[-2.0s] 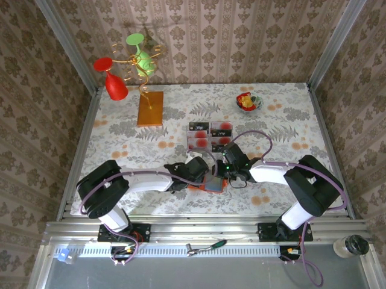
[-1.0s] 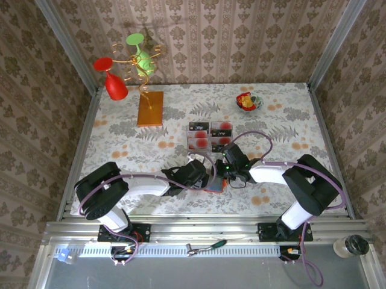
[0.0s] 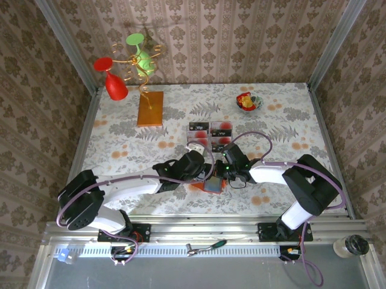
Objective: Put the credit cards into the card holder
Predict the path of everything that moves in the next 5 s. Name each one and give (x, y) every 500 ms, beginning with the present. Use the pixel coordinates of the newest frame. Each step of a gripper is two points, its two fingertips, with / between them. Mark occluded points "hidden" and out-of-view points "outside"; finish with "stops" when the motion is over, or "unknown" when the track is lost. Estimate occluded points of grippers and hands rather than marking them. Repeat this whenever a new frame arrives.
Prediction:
robot's left gripper: (198, 164)/(210, 167) (201, 166)/(212, 168) (195, 173)/(205, 174) (196, 174)/(205, 178) (196, 175)/(204, 178) (196, 175)/(204, 178) (193, 172)/(202, 176) (176, 165)/(186, 167) (172, 166)/(183, 167) (174, 169)/(184, 171) (173, 171)/(186, 173)
robot's right gripper: (212, 172)/(212, 172) (212, 172)/(212, 172) (212, 172)/(212, 172) (211, 172)/(212, 172) (211, 169)/(216, 171) (211, 173)/(215, 174) (205, 171)/(211, 173) (192, 166)/(203, 170) (190, 170)/(201, 174) (197, 172)/(199, 173) (197, 174)/(198, 174)

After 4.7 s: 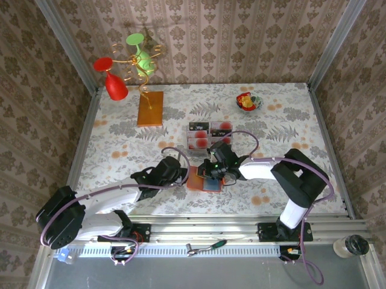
clear card display stand: (209, 137) (209, 137) (209, 137) (209, 137) (209, 137) (209, 137) (211, 138) (215, 139) (220, 139) stops
robot's left gripper: (174, 169)/(185, 171) (173, 174)/(187, 176) (173, 177)/(187, 180) stops
robot's right gripper: (197, 173)/(198, 173) (197, 174)/(198, 174) (198, 168)/(199, 168) (207, 139)/(217, 139) (199, 149)/(207, 145) (197, 152)/(205, 146) (198, 154)/(203, 150) (202, 149)/(203, 148) (206, 148)/(210, 145) (205, 145)/(208, 143) (205, 142)/(205, 142)

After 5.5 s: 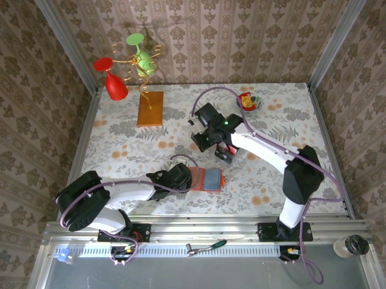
black VIP credit card: (197, 140) (200, 163) (202, 175) (203, 177) (204, 175) (206, 172) (205, 171) (205, 172) (205, 172) (206, 175) (206, 176)
robot's right gripper: (200, 141)/(201, 141) (205, 170)/(206, 170) (204, 175)/(204, 174) (204, 176)/(205, 175) (205, 171)/(206, 170) (211, 173)/(211, 173) (208, 171)/(209, 171) (209, 173)/(210, 173) (209, 173)/(209, 173) (210, 175)/(210, 175) (210, 177)/(210, 177)

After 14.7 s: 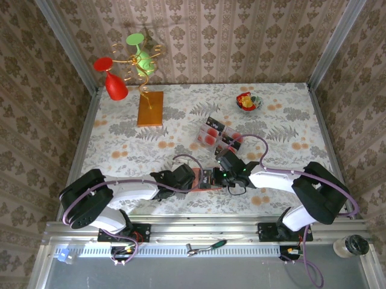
black VIP credit card: (205, 179) (205, 179) (205, 176) (207, 173) (213, 172) stops
robot's left gripper: (173, 177)/(187, 180) (174, 177)/(188, 180) (171, 174)/(185, 177) (171, 167)/(186, 169) (184, 159)/(199, 160) (188, 160)/(202, 161) (194, 164)/(208, 171) (194, 167)/(207, 174) stops
robot's right gripper: (211, 181)/(212, 181) (211, 181)/(211, 181) (211, 177)/(211, 177) (213, 175)/(213, 175) (214, 170)/(214, 170) (217, 171)/(218, 171) (226, 168)/(230, 170) (223, 169)/(228, 172) (221, 170)/(227, 173) (220, 170)/(226, 173) (220, 169)/(222, 170)

